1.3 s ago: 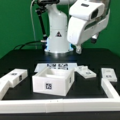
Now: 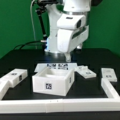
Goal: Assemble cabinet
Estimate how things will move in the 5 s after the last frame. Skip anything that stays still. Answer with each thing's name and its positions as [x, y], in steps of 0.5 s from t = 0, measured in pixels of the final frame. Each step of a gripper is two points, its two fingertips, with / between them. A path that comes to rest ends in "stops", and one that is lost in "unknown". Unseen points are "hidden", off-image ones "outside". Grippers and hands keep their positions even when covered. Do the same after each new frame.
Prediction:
white cabinet body: [54, 81] [54, 81] [54, 81] [54, 81] [54, 81] [54, 81] [53, 80] [54, 81] [60, 83] [68, 85] [85, 88]
gripper: [70, 61]/[78, 53] [67, 63]/[73, 56] [63, 68]/[68, 61] [64, 74]/[69, 66] [64, 78]/[69, 69] [66, 75]/[68, 72] [67, 74]/[67, 73] [67, 74]/[67, 73] [73, 75]/[73, 75] [76, 76]/[76, 75] [89, 79]/[89, 78]

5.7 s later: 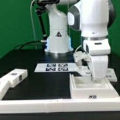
white cabinet door with handle: [109, 75] [109, 75] [109, 75] [109, 75] [109, 75] [109, 75] [109, 75] [109, 75] [107, 72] [104, 69] [97, 66]
gripper: [94, 81]/[94, 80] [93, 79]/[91, 73] [92, 68]/[94, 63] [97, 68]/[99, 62] [104, 67]/[104, 62] [108, 74]/[108, 67] [108, 77]/[108, 70] [108, 75]/[108, 72] [107, 74]/[107, 73] [106, 71]/[106, 71] [96, 64]/[96, 63]

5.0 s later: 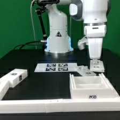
white cabinet door with handle: [97, 66] [94, 67] [92, 68] [92, 69] [92, 69] [92, 69] [92, 70] [92, 70] [91, 70] stops
gripper: [96, 64]/[96, 63] [94, 65]/[94, 64] [90, 66]/[90, 66] [91, 67]/[90, 66] [91, 67]/[90, 66] [91, 67]/[90, 67] [90, 68]/[90, 67] [90, 68]/[90, 67] [90, 68]/[89, 67] stops

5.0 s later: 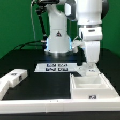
white cabinet door with handle: [91, 69] [92, 70] [92, 70] [93, 72] [94, 74] [95, 77] [97, 80] [97, 81] stops
gripper: [90, 67]/[89, 66] [90, 67]/[90, 67] [90, 68]/[90, 67] [91, 70]/[91, 70] [92, 71]/[91, 70] [93, 73]/[92, 73] [94, 78]/[94, 77] [95, 80]/[95, 79] [95, 80]/[94, 79] [92, 69]/[90, 65] [89, 64]/[87, 60]

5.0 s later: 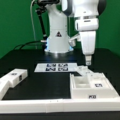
white cabinet door with handle: [85, 72] [85, 72] [85, 72] [85, 72] [85, 72] [85, 72] [85, 72] [83, 72] [81, 70] [78, 67] [76, 66]
gripper: [89, 64]/[87, 60] [90, 65]/[85, 61] [93, 66]/[85, 62] [92, 66]/[84, 62] [91, 70]/[83, 65] [90, 72]/[84, 68] [87, 70]/[86, 70] [85, 70]/[85, 70] [82, 65]/[81, 65] [78, 63]/[77, 63] [78, 63]/[78, 63]

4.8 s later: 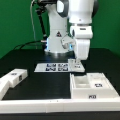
white cabinet door with handle: [76, 66] [77, 66] [78, 66] [78, 66] [79, 67] [78, 69] [78, 69] [77, 70] [76, 70] stops
gripper: [78, 63]/[78, 63] [79, 63]/[79, 63] [78, 64]/[78, 63] [79, 64]/[79, 64] [79, 65]/[79, 65] [79, 67]/[79, 66] [79, 67]/[79, 66] [79, 67]/[79, 67] [77, 68]/[77, 68] [77, 68]/[77, 68] [75, 68]/[75, 68]

